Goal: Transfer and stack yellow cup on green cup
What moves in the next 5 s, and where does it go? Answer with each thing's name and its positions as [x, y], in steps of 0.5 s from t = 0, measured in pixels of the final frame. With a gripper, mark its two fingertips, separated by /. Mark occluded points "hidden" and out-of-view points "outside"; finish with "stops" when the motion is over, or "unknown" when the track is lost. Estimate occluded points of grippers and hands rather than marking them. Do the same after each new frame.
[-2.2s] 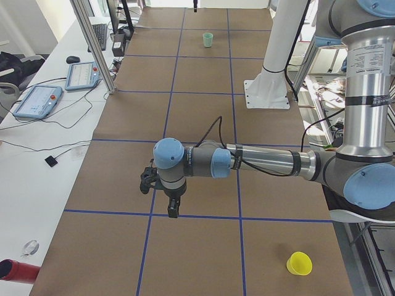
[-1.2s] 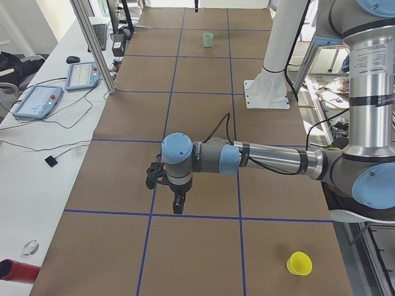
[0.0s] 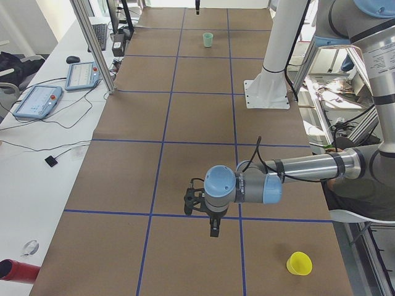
robot's left gripper: [217, 232]/[219, 209] [231, 238]/[223, 216] [222, 229]/[206, 212] [220, 227]/[201, 217] [239, 238]/[218, 237] [265, 242]/[244, 251] [282, 235]/[265, 248] [291, 253]/[275, 266] [295, 253]/[279, 267] [300, 254]/[286, 269] [306, 255]/[292, 271]
robot's right gripper: [198, 16]/[198, 12] [198, 19]/[198, 15] [199, 22]/[198, 18] [199, 24]/[198, 20] [199, 25]/[198, 21] [199, 26]/[198, 22] stops

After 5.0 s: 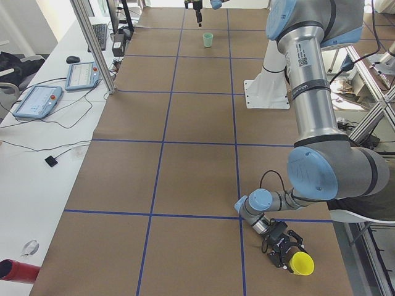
yellow cup: [301, 264] [302, 264] [302, 265] hidden hidden hidden [207, 281] [156, 240] [136, 175] [128, 121] [153, 94]
robot's left gripper: [306, 255]/[293, 271] [310, 260]/[297, 277] [313, 268]/[303, 281] outside outside outside outside/[197, 294] [158, 257]/[145, 247] [116, 186]/[110, 175] [124, 128]/[124, 119] [150, 100]/[153, 92]
robot's right gripper: [200, 28]/[199, 24] [200, 28]/[199, 24] [200, 28]/[199, 24] [200, 28]/[199, 24] [199, 28]/[198, 24] [197, 29]/[195, 25] [193, 30]/[192, 26] [192, 30]/[190, 26] [189, 30]/[188, 26] [187, 30]/[186, 26] [184, 30]/[183, 26]

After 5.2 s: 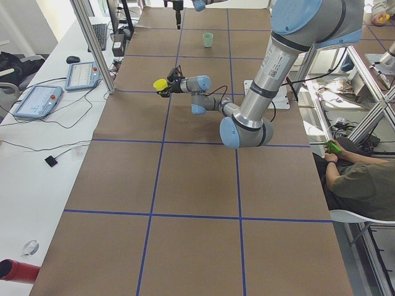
yellow cup: [161, 85] [169, 80] [177, 74] [183, 72] [183, 77] [184, 77] [186, 76] [188, 75] stops
robot's left gripper: [156, 94]/[161, 87] [170, 77]/[177, 72] [180, 74]/[187, 70] [178, 79]/[186, 75] [179, 82]/[187, 78] [180, 82]/[188, 77] [181, 81]/[189, 77] [183, 79]/[191, 76] stops
robot's right gripper: [180, 30]/[179, 27] [173, 37]/[173, 33] [172, 43]/[173, 40] [177, 55]/[177, 51] [182, 63]/[181, 59] [182, 67]/[181, 63] [183, 69]/[182, 66] [184, 70]/[183, 67] [186, 71]/[185, 68] [189, 73]/[188, 70] [189, 73]/[189, 71]

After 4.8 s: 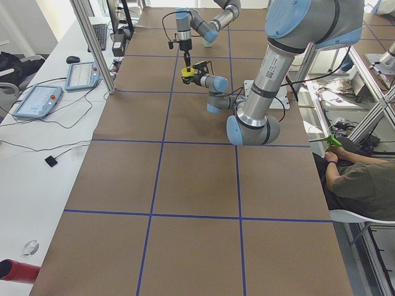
yellow cup: [188, 73] [188, 73] [189, 72] [189, 71] [191, 54] [193, 37] [199, 26] [203, 24] [205, 27] stops
robot's left gripper: [183, 77]/[191, 74] [183, 77]/[191, 74] [183, 77]/[193, 73] [183, 77]/[194, 72] [182, 77]/[193, 72] [179, 78]/[189, 72] [168, 86]/[176, 77] stops
robot's right gripper: [189, 73]/[189, 71] [189, 73]/[189, 72] [189, 72]/[189, 72] [190, 68]/[190, 68] [191, 54]/[191, 53] [192, 32]/[192, 32] [201, 22]/[201, 22] [205, 21]/[205, 21] [206, 25]/[206, 24] stops

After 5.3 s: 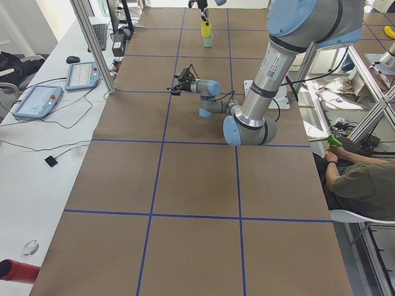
yellow cup: [206, 30] [207, 30] [208, 30] [208, 33] [208, 38] stops
robot's left gripper: [168, 88]/[175, 77] [168, 88]/[175, 77] [168, 88]/[175, 77] [168, 88]/[175, 77] [165, 89]/[172, 78] [144, 103]/[150, 93] [123, 120]/[128, 110] [116, 139]/[122, 129] [113, 149]/[120, 134] [117, 179]/[128, 161] [145, 211]/[157, 192]
robot's right gripper: [208, 27]/[208, 27] [209, 27]/[209, 27] [209, 27]/[210, 27] [209, 28]/[210, 26] [206, 27]/[208, 23] [198, 27]/[199, 23] [190, 28]/[191, 22] [187, 27]/[188, 21] [183, 24]/[185, 19] [181, 21]/[183, 16] [184, 17]/[186, 11]

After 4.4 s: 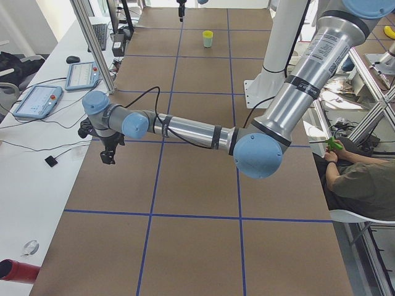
robot's left gripper: [114, 167]/[124, 150] [136, 204]/[148, 185] [164, 220]/[172, 200] [174, 221]/[181, 200] [178, 216]/[185, 195] [184, 210]/[191, 189] [184, 207]/[192, 186] stops
robot's right gripper: [182, 22]/[183, 17] [183, 17]/[185, 12] [186, 16]/[187, 11] [187, 17]/[188, 11] [188, 17]/[189, 11] [188, 17]/[189, 11] [190, 17]/[190, 12] [193, 16]/[193, 11] stops

